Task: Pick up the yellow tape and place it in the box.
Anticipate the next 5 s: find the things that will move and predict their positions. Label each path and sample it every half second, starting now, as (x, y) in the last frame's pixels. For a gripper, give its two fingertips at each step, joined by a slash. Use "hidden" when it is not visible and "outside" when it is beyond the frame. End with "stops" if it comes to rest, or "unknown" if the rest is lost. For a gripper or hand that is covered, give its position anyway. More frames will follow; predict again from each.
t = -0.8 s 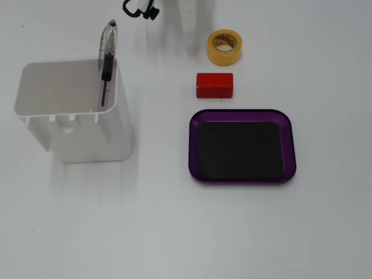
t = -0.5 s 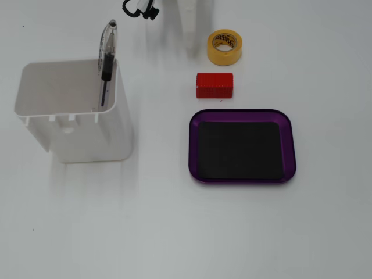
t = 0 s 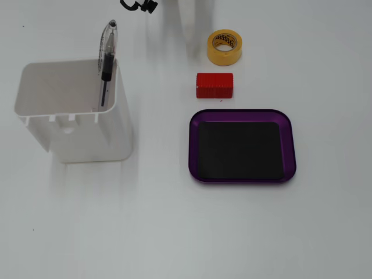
yellow tape roll: (224, 47) (224, 47) (224, 47) (224, 47) (231, 43) (244, 54) (241, 132) (237, 142) stops
white robot gripper: (187, 38)/(189, 41) (195, 23)/(207, 37) (203, 15)/(221, 35) (210, 22)/(226, 40) (219, 28)/(228, 42) (231, 42)/(237, 49) (231, 116)/(236, 125) (228, 116)/(238, 129) (227, 47)/(247, 61) outside (185, 48)/(187, 52)

